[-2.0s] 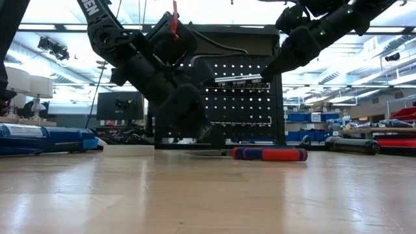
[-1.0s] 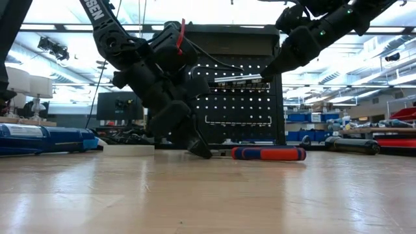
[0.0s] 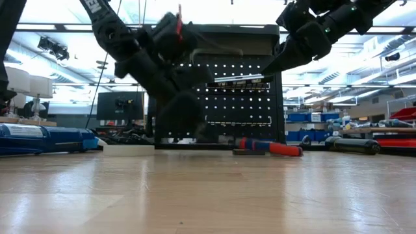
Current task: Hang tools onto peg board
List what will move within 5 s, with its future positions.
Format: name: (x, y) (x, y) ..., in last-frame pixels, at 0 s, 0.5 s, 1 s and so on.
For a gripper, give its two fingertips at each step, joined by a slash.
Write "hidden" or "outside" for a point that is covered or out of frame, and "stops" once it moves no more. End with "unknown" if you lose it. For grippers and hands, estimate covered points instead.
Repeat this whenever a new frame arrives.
red and blue pliers: (250, 144) (224, 142) (222, 150) (222, 150) (221, 150) (222, 138) (226, 110) (229, 82) (236, 66) (242, 54) (244, 44)
robot's left gripper: (215, 136)/(215, 137) (215, 88)/(215, 88) (209, 122)/(212, 122) (206, 144)/(218, 147) (207, 152)/(212, 154) (211, 141)/(214, 142) (213, 99)/(216, 99) (218, 76)/(221, 74) (226, 63)/(228, 60) (229, 56)/(230, 52) (221, 50)/(225, 45)
robot's right gripper: (265, 73)/(262, 74) (270, 80)/(266, 78) (265, 75)/(262, 73) (265, 75)/(262, 73) (265, 74)/(262, 73) (264, 75)/(263, 72) (263, 73)/(261, 67) (269, 77)/(264, 60) (269, 78)/(261, 60) (267, 74)/(262, 63) (266, 69)/(265, 64)

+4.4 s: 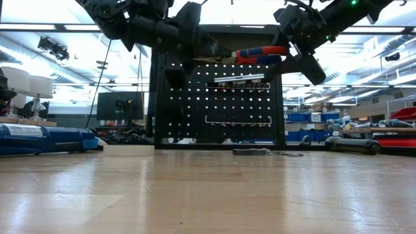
red and blue pliers: (242, 56) (243, 46) (245, 36) (242, 27) (233, 21) (224, 14) (225, 21) (227, 24) (228, 25) (228, 26) hidden
robot's left gripper: (228, 56)/(230, 53) (226, 56)/(229, 52) (205, 11)/(210, 10) (195, 12)/(200, 12) (194, 22)/(198, 22) (194, 20)/(199, 18) stops
robot's right gripper: (267, 75)/(261, 61) (265, 69)/(263, 64) (263, 53)/(263, 51) (251, 32)/(253, 33) (231, 10)/(235, 11) (224, 20)/(228, 21) (228, 25)/(232, 25) (228, 24)/(232, 25) (227, 23)/(231, 24) (230, 24)/(234, 25) (230, 21)/(231, 21)

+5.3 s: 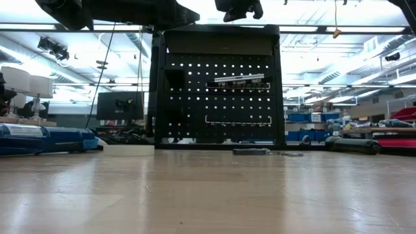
small dark gray tool: (250, 152) (250, 152) (250, 152) (250, 152) (250, 152) (250, 152) (250, 152) (250, 136) (247, 95) (245, 69) (246, 73)
robot's left gripper: (195, 19)/(199, 17) (195, 20)/(199, 18) (198, 43)/(200, 45) (196, 50)/(199, 51) (195, 54)/(197, 55) (198, 52)/(199, 52) (198, 52)/(199, 53) (191, 56)/(194, 59) (181, 55)/(186, 58) (189, 51)/(193, 53) (189, 51)/(193, 53)
robot's right gripper: (224, 20)/(225, 20) (212, 11)/(217, 12) (216, 28)/(217, 31) (242, 101)/(240, 104) (252, 138)/(247, 136) (254, 150)/(248, 146) (257, 156)/(251, 152) (257, 152)/(254, 148) (248, 94)/(247, 89) (242, 65)/(242, 58) (248, 67)/(249, 61)

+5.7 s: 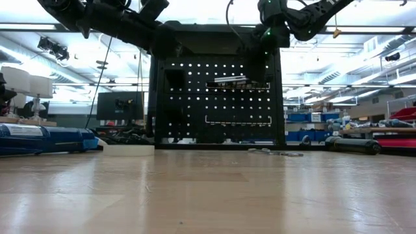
small dark gray tool: (249, 77) (249, 78) (249, 78) (243, 79) stops
silver wrench: (285, 154) (285, 154) (285, 154) (285, 154) (285, 154) (285, 154) (285, 154) (284, 154) (284, 152) (290, 151) (296, 154)
small silver wrench: (261, 151) (261, 151) (261, 151) (261, 151) (261, 151) (261, 151) (261, 151) (258, 151) (255, 151) (253, 152) (250, 152)
robot's right gripper: (249, 68)/(251, 58) (245, 66)/(246, 57) (245, 87)/(246, 81) (254, 88)/(255, 82) (254, 80)/(256, 74) (251, 82)/(253, 76) (254, 105)/(259, 105) (268, 140)/(274, 140) (263, 156)/(270, 155) (262, 153)/(263, 153) (264, 135)/(265, 135)

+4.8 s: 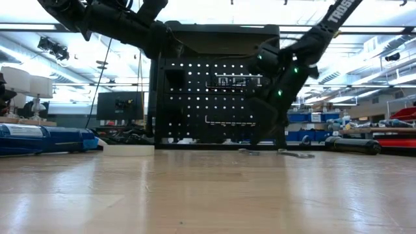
silver wrench: (296, 154) (296, 154) (296, 154) (289, 153) (290, 147) (263, 151) (258, 148) (260, 146) (262, 145) (262, 138) (247, 128)
small silver wrench: (250, 152) (250, 152) (250, 152) (250, 152) (250, 152) (250, 152) (250, 152) (247, 152) (246, 152) (241, 152) (229, 151)
robot's left gripper: (194, 53)/(196, 54) (205, 52)/(207, 52) (250, 89)/(251, 90) (258, 91)/(260, 92) (255, 102)/(254, 103) (232, 130)/(229, 134) (230, 137)/(226, 143) (249, 131)/(246, 138) (259, 135)/(257, 148) (263, 131)/(263, 132) (251, 115)/(251, 115)
robot's right gripper: (253, 143)/(254, 143) (283, 139)/(284, 139) (290, 148)/(290, 148) (281, 150)/(281, 149) (281, 156)/(282, 156) (267, 152)/(269, 152) (262, 158)/(264, 158) (259, 159)/(260, 160) (258, 159)/(260, 159) (259, 136)/(262, 138) (266, 97)/(270, 104)

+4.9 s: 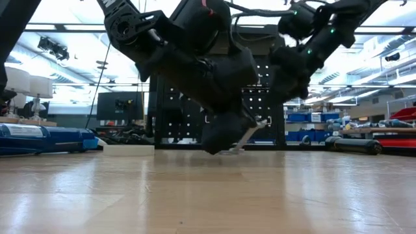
silver wrench: (248, 136) (247, 95) (250, 77) (256, 71) (240, 117) (222, 151) (219, 153) (219, 153) (213, 153) (207, 153) (212, 153)
robot's left gripper: (254, 123)/(254, 123) (253, 85)/(253, 85) (256, 71)/(256, 71) (257, 67)/(257, 67) (251, 64)/(253, 72) (240, 72)/(240, 72) (224, 106)/(224, 106) (215, 133)/(215, 133) (204, 150)/(204, 150) (200, 145)/(200, 145) (206, 154)/(206, 154)
robot's right gripper: (266, 102)/(269, 107) (261, 88)/(264, 101) (256, 67)/(257, 84) (252, 66)/(252, 72) (252, 69)/(252, 69) (262, 87)/(262, 93) (267, 106)/(269, 113) (247, 124)/(249, 128) (238, 137)/(238, 139) (233, 140)/(234, 140) (245, 149)/(245, 149)

